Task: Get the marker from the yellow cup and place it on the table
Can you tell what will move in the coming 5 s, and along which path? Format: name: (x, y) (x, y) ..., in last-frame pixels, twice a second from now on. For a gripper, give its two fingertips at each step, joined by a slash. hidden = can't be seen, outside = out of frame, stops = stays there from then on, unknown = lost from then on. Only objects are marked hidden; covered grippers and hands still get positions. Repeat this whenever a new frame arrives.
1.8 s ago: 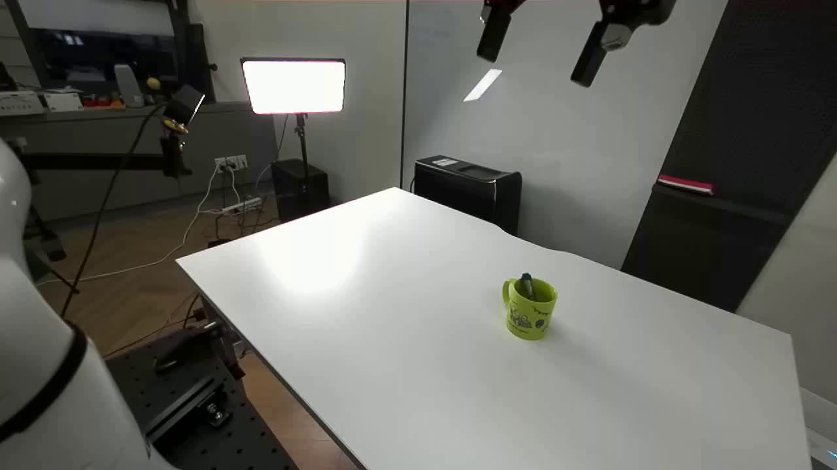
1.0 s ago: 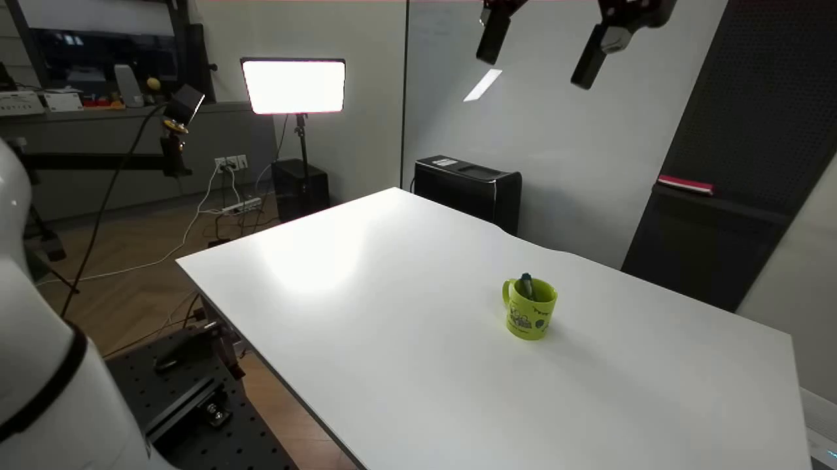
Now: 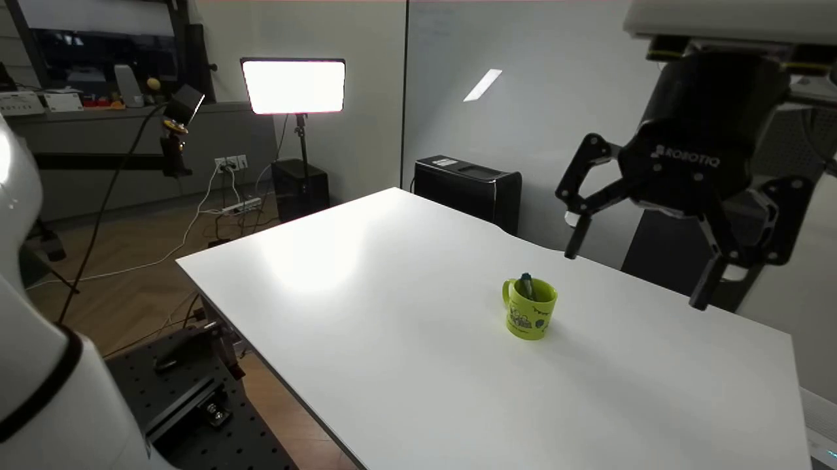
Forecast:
gripper: (691, 306)/(577, 262) (735, 346)/(634, 300) (729, 317)/(644, 278) (721, 278)/(649, 245) (690, 247)/(632, 216) (640, 240)/(591, 210) (610, 246)/(564, 217) (611, 246)/(564, 217) (584, 266)/(537, 241) (560, 280)/(513, 261) (564, 286)/(517, 274)

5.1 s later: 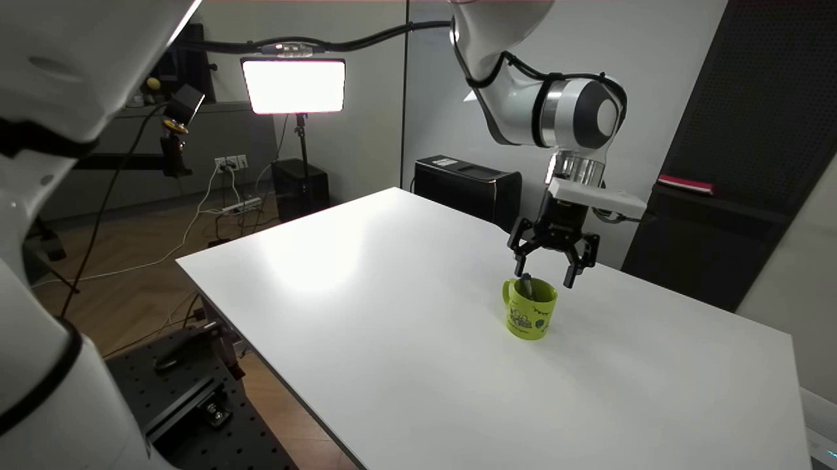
green marker: (530, 299) (530, 299) (530, 299) (530, 299) (530, 299) (530, 299) (530, 299) (532, 300) (538, 301) (544, 294) (550, 288)
yellow cup: (530, 308) (530, 308) (530, 308) (530, 308) (530, 308) (530, 308) (530, 308) (532, 310) (538, 314) (540, 318) (543, 322)
gripper: (566, 287)/(520, 277) (561, 291)/(520, 285) (556, 287)/(518, 286) (558, 283)/(521, 285) (555, 275)/(517, 278) (553, 275)/(514, 277) (559, 278)/(518, 280) (559, 280)/(519, 281) (550, 284)/(530, 285) (554, 292)/(541, 292) (559, 276)/(546, 276)

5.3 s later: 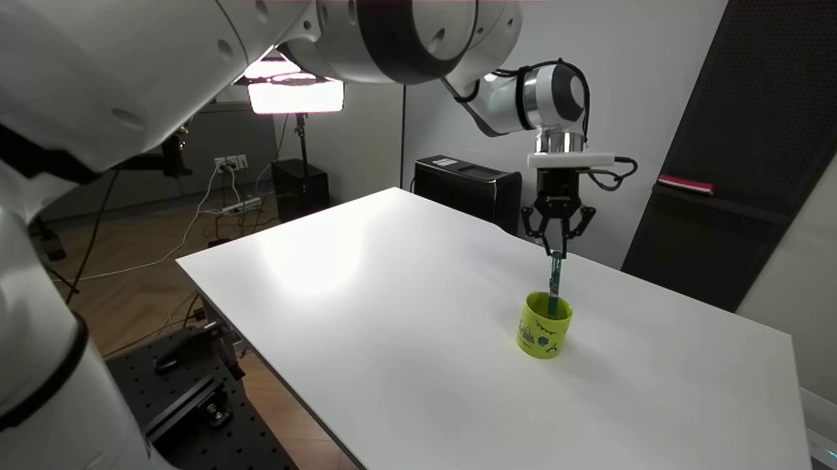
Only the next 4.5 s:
green marker: (555, 283) (548, 257) (539, 240) (517, 246) (500, 253) (487, 266) (475, 280) (466, 298) (459, 308) (458, 307)
gripper: (562, 259)/(549, 259) (557, 236)/(544, 235) (549, 214)/(537, 214) (525, 229)/(514, 228) (508, 238)/(498, 236) (490, 248)/(480, 246) (474, 285)/(464, 282) (466, 304)/(455, 300) (473, 310)/(444, 298) (497, 280)/(458, 267)

